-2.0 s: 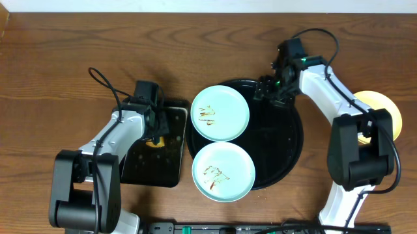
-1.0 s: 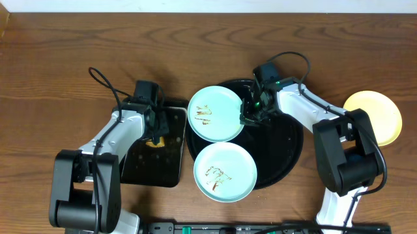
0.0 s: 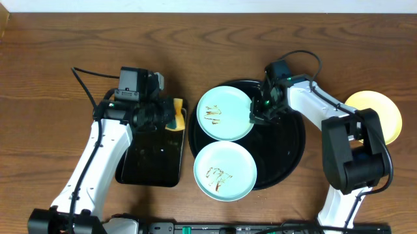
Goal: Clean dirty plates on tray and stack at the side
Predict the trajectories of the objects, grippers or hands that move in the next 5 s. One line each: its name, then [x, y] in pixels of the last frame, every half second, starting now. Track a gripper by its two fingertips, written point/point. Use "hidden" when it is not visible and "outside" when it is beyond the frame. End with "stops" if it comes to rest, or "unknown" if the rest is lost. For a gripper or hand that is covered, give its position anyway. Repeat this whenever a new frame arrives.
yellow and green sponge: [175, 115] [227, 115] [240, 121] [232, 124] [214, 117] [214, 113] [231, 113] [237, 115] [243, 117] [231, 116] [207, 112]
robot's left gripper: [174, 111]/[175, 111] [226, 112]/[227, 112] [240, 117]/[241, 117] [236, 122]/[236, 122] [210, 115]/[211, 114] [213, 110]/[214, 110] [230, 109]/[231, 109] [239, 113]/[240, 113] [247, 116]/[248, 116] [221, 105]/[221, 105] [208, 106]/[209, 106]

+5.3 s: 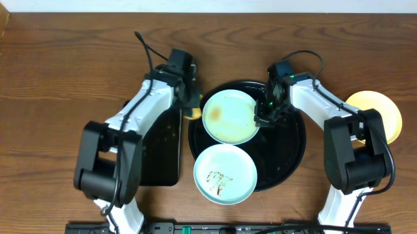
yellow and green sponge: [193, 110] [179, 113] [165, 115] [155, 117] [153, 118] [154, 118] [155, 118] [155, 118] [155, 119] stops
pale green plate: [231, 117] [248, 114] [265, 111] [275, 109] [275, 109] [274, 109] [253, 111] [247, 111] [246, 111] [247, 108] [254, 110]
pale green plate: [225, 174] [227, 173] [228, 173] [229, 172] [229, 172] [229, 172] [234, 175] [243, 178] stops
robot's left gripper: [190, 102]/[191, 102] [177, 103]/[178, 104] [167, 105]/[168, 105] [149, 109]/[150, 109] [150, 110]/[151, 110] [151, 110]/[152, 110] [152, 110]/[153, 110] [152, 110]/[153, 110] [152, 111]/[153, 111] stops
robot's right gripper: [259, 125]/[259, 125] [270, 121]/[270, 121] [295, 92]/[295, 92] [290, 102]/[291, 102] [292, 111]/[314, 118] [282, 128]/[300, 139] [279, 120]/[292, 136] [271, 106]/[283, 119] [265, 110]/[277, 119] [273, 118]/[273, 118] [277, 123]/[277, 123]

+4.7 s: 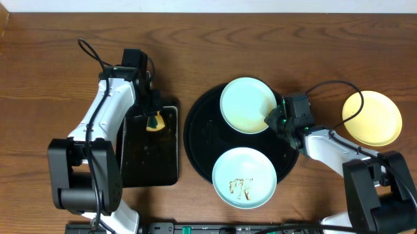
yellow and green sponge: [154, 121] [156, 122] [158, 120] [160, 118] stops
pale green plate: [248, 105] [257, 112] [271, 115] [287, 100] [292, 84] [293, 94] [310, 105] [357, 113] [370, 118] [372, 121] [369, 117]
robot's right gripper: [272, 118]/[272, 118] [287, 115]/[287, 115] [302, 110]/[302, 110] [324, 86]/[324, 86] [309, 75]/[309, 75] [294, 76]/[294, 76] [328, 88]/[328, 88] [398, 119]/[398, 119] [412, 133]/[412, 133] [408, 138]/[408, 138] [401, 129]/[408, 137]

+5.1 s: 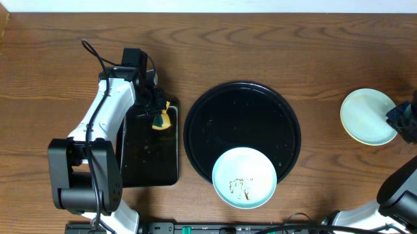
yellow and green sponge: [161, 117] [160, 118] [151, 135] [154, 142] [155, 142] [155, 142] [156, 141] [161, 138] [171, 128] [182, 110] [239, 132]
pale green plate: [244, 178] [244, 178] [244, 178] [244, 178] [244, 178] [241, 176] [229, 160] [234, 142] [242, 134] stops
round black tray: [242, 136] [242, 136] [242, 136] [242, 136] [242, 136] [242, 136] [242, 136] [246, 134] [251, 131] stops
robot's left gripper: [158, 111]/[160, 111] [157, 113]/[159, 113] [147, 129]/[148, 129] [150, 135]/[151, 135] [151, 134]/[152, 134] [152, 134]/[153, 133] [152, 134]/[153, 133] [158, 132]/[159, 132] [158, 127]/[159, 126] [182, 106]/[183, 106] [239, 128]/[240, 128]
robot's right gripper: [398, 128]/[406, 136] [331, 90]/[345, 97] [307, 102]/[321, 106] [279, 120]/[290, 120] [265, 154]/[279, 154] [264, 175]/[275, 175] [254, 162]/[254, 162] [266, 143]/[266, 143] [271, 141]/[271, 141] stops

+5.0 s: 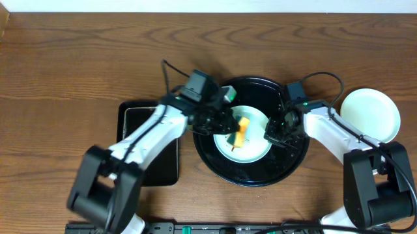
yellow and green sponge: [239, 132] [251, 130] [256, 132] [243, 134] [226, 127] [222, 116] [233, 111] [233, 115] [234, 118] [225, 115] [234, 116]
pale green plate: [243, 134] [245, 132] [246, 131] [246, 131] [246, 131] [246, 130] [248, 130] stops
robot's left gripper: [239, 128]/[240, 128] [251, 126]/[252, 126] [262, 132]/[263, 131] [234, 133]/[235, 133] [223, 126]/[224, 126] [211, 103]/[212, 103] [233, 109]/[234, 109] [257, 127]/[258, 127] [233, 116]/[233, 115] [224, 116]/[225, 116] [223, 108]/[224, 108]

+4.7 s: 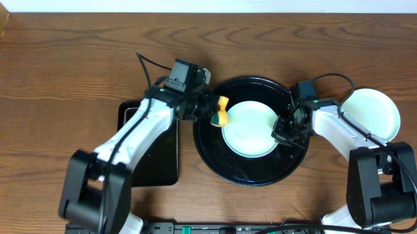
yellow and green sponge: [220, 112] [243, 119] [253, 137] [241, 126] [230, 115] [210, 110] [188, 101] [161, 102] [156, 103] stops
pale green plate: [251, 129] [251, 129] [251, 129] [250, 128] [250, 127] [251, 129] [255, 127] [255, 114] [261, 115] [281, 99] [292, 77]
robot's left gripper: [218, 108]/[219, 108] [243, 116]/[243, 115] [250, 135]/[251, 135] [229, 126]/[230, 126] [226, 112]/[227, 112] [204, 104]/[205, 104] [186, 89]/[187, 89] [155, 91]/[156, 91] [149, 92]/[150, 91] stops
robot's right gripper: [278, 140]/[278, 140] [278, 140]/[278, 140] [278, 140]/[278, 140] [278, 141]/[278, 141] [276, 141]/[276, 141] [278, 141]/[278, 141] [283, 133]/[283, 133] [280, 108]/[280, 108] [282, 108]/[282, 108] [309, 80]/[309, 80] [305, 61]/[305, 61]

